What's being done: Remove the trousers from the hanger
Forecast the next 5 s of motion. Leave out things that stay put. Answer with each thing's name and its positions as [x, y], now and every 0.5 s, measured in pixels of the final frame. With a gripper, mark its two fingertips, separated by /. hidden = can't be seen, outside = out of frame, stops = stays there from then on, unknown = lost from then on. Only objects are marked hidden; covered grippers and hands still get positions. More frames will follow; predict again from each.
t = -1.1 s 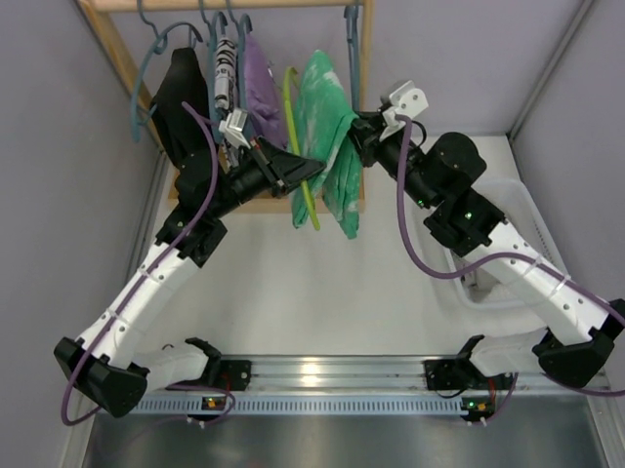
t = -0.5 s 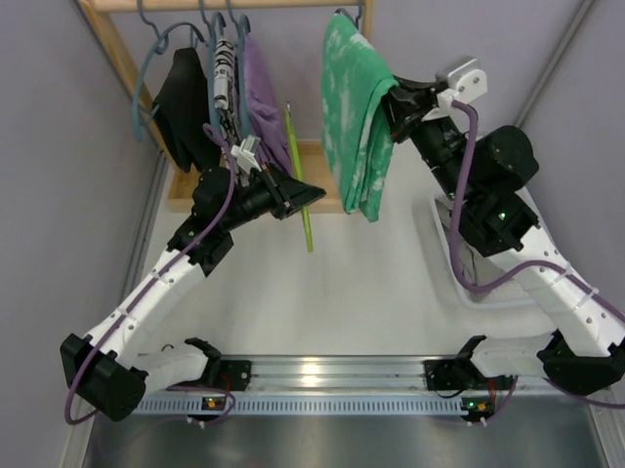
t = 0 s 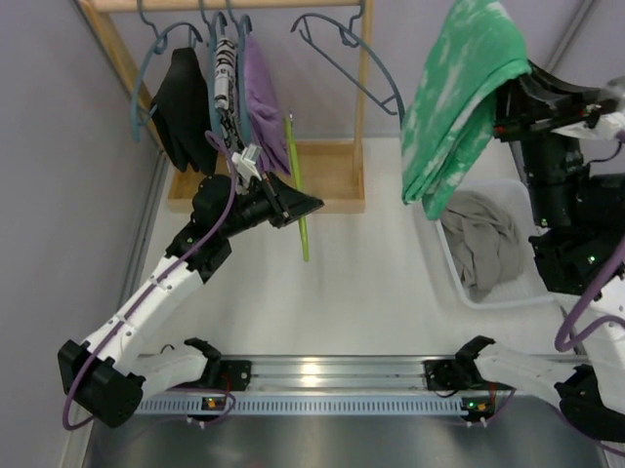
green tie-dye trousers: [457, 101] [527, 183] [528, 218] [511, 242] [496, 241] stops
lime green hanger: [298, 186] [298, 186] [299, 187] [301, 187] [297, 177] [296, 146] [310, 102] [316, 75] [326, 76] [338, 76] [327, 76]
empty blue-grey hanger: [355, 61] [355, 67] [349, 67] [342, 65] [340, 68] [349, 68] [356, 68] [358, 64] [363, 64] [359, 67] [358, 68]
robot's left gripper: [322, 203]/[323, 202] [321, 203]/[322, 202] [323, 204]/[324, 203] [325, 206]/[326, 205] [320, 208]/[321, 208] [317, 189]/[319, 189] [334, 126]/[335, 125] [338, 86]/[340, 84] [349, 94]/[351, 93] [361, 96]/[364, 94] [333, 115]/[354, 106]
robot's right gripper: [505, 50]/[506, 50] [592, 130]/[593, 130] [588, 204]/[589, 204] [537, 210]/[538, 210] [482, 197]/[484, 197] [464, 201]/[500, 200] [471, 171]/[512, 168] [473, 166]/[515, 164] [474, 166]/[517, 166] stops

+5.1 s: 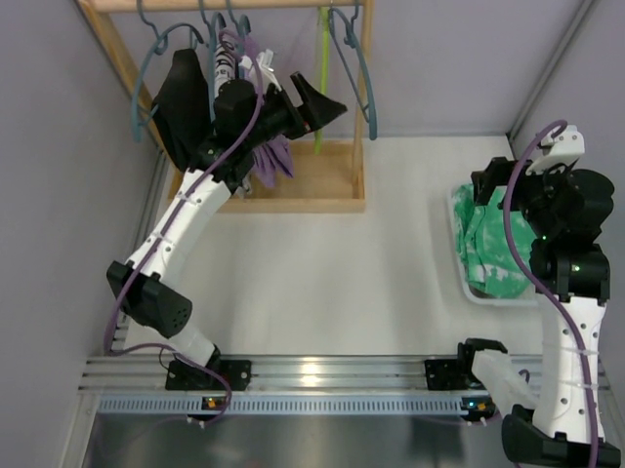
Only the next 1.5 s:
lime green hanger: [321, 76] [303, 78] [305, 84] [318, 88]
empty blue-grey hanger: [358, 68] [343, 76] [340, 78] [347, 79]
robot's left gripper: [322, 117]/[345, 109] [293, 131]/[322, 135] [277, 164]/[308, 173] [250, 232]/[279, 250]
robot's right gripper: [475, 172]/[518, 171] [473, 177]/[516, 175] [467, 182]/[509, 179] [441, 221]/[475, 208]

